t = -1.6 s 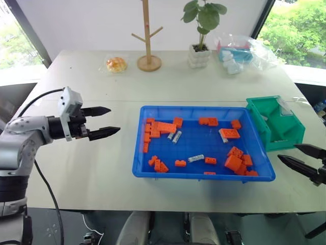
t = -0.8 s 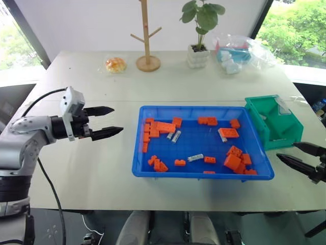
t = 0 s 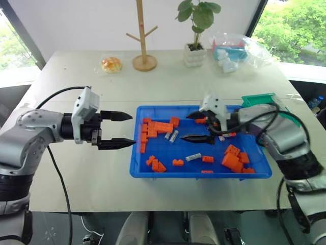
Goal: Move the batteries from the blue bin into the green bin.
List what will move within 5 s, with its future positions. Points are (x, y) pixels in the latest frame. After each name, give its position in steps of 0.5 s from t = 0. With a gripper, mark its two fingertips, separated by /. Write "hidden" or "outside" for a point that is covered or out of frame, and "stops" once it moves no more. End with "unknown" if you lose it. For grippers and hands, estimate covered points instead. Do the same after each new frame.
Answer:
white battery: (169, 134) (166, 134) (164, 133) (164, 133) hidden (162, 133) (160, 132) (159, 132) (159, 132) (160, 133) (165, 130)
white battery: (174, 136) (172, 136) (170, 136) (169, 136) hidden (167, 136) (165, 135) (166, 136) (171, 137) (187, 141) (201, 145)
white battery: (194, 157) (191, 157) (189, 156) (188, 156) (187, 155) (186, 155) stops
white battery: (220, 135) hidden hidden hidden hidden hidden (209, 131) stops
long orange building brick: (164, 127) (161, 127) (159, 127) (154, 133) (144, 146) (143, 149) stops
long orange building brick: (227, 132) hidden hidden hidden (219, 129) hidden (215, 128) stops
left gripper: (133, 118)/(137, 141) (133, 119)/(137, 143) (133, 120)/(137, 145) (134, 119)/(137, 145) (134, 117)/(137, 142) (134, 115)/(137, 140) (135, 114)/(139, 139) (135, 113)/(139, 138) (135, 116)/(138, 142) (132, 122)/(135, 148) (133, 118)/(137, 144)
right gripper: (186, 117)/(180, 138) (175, 120)/(170, 135) (164, 122)/(161, 132) (153, 128)/(152, 137) (143, 135)/(143, 148) (151, 120)/(149, 141) (154, 110)/(157, 131) (155, 115)/(161, 136) (156, 115)/(163, 136) (158, 121)/(167, 141) (165, 127)/(167, 131)

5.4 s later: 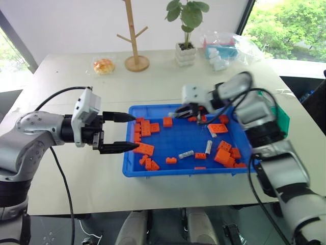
white battery: (175, 114) (263, 105) (258, 119) hidden hidden hidden (265, 122) (265, 122) (265, 122) hidden hidden
white battery: (208, 147) (208, 146) (207, 146) (209, 147) hidden (208, 146) (208, 146) (208, 146) (208, 146) (208, 146) (201, 146)
white battery: (186, 155) (187, 155) (186, 154) (188, 155) (188, 155) (187, 131) (247, 113) (255, 117) hidden hidden hidden
left gripper: (136, 118)/(140, 145) (147, 116)/(149, 142) (149, 115)/(151, 142) (148, 115)/(150, 142) (146, 118)/(149, 144) (146, 114)/(149, 141) (150, 112)/(151, 139) (151, 111)/(152, 137) (151, 111)/(153, 137) (147, 111)/(151, 138) (146, 107)/(150, 134)
right gripper: (173, 112)/(174, 116) (263, 104)/(261, 108) (260, 93)/(247, 109) (197, 127)/(200, 149) (187, 141)/(191, 157) (189, 129)/(190, 133) (250, 112)/(249, 116) (273, 94)/(260, 109) (204, 123)/(214, 142) (200, 135)/(212, 152) (200, 142)/(203, 148)

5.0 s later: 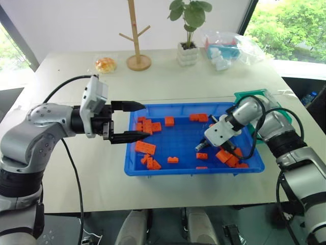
white battery: (201, 146) (212, 106) (259, 110) (265, 126) (265, 129) (265, 129) (265, 129) stops
white battery: hidden (215, 132) (213, 131) (214, 132) (213, 131) (210, 131) (209, 131) (209, 131) (207, 131) stops
long orange building brick: hidden (222, 129) (220, 128) (220, 128) (220, 128) (217, 125) (216, 124) hidden (216, 124) stops
left gripper: (146, 107)/(150, 134) (149, 107)/(153, 134) (153, 105)/(156, 132) (153, 105)/(155, 132) (150, 105)/(153, 133) (147, 104)/(151, 131) (149, 103)/(153, 131) (148, 104)/(153, 131) (147, 101)/(152, 129) stops
right gripper: (200, 142)/(203, 148) (213, 105)/(213, 109) (268, 105)/(263, 112) (234, 102)/(233, 119) (218, 120)/(223, 137) (215, 120)/(223, 140) (207, 115)/(214, 136) (199, 125)/(215, 142) (194, 119)/(212, 137) (192, 122)/(214, 138) (195, 124)/(211, 137)

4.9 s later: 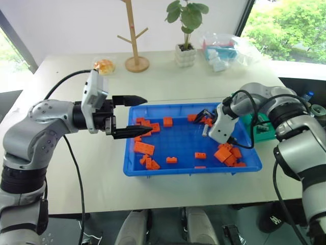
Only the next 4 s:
white battery: (205, 131) (204, 130) (198, 128) (197, 127) (196, 127) (196, 128) (196, 128) (234, 93) (261, 114)
right gripper: (194, 122)/(212, 137) (200, 128)/(207, 133) (201, 125)/(205, 131) (193, 119)/(207, 134) (188, 117)/(205, 134) (189, 120)/(205, 134) (194, 126)/(200, 131) (232, 92)/(231, 97) (270, 90)/(255, 105)

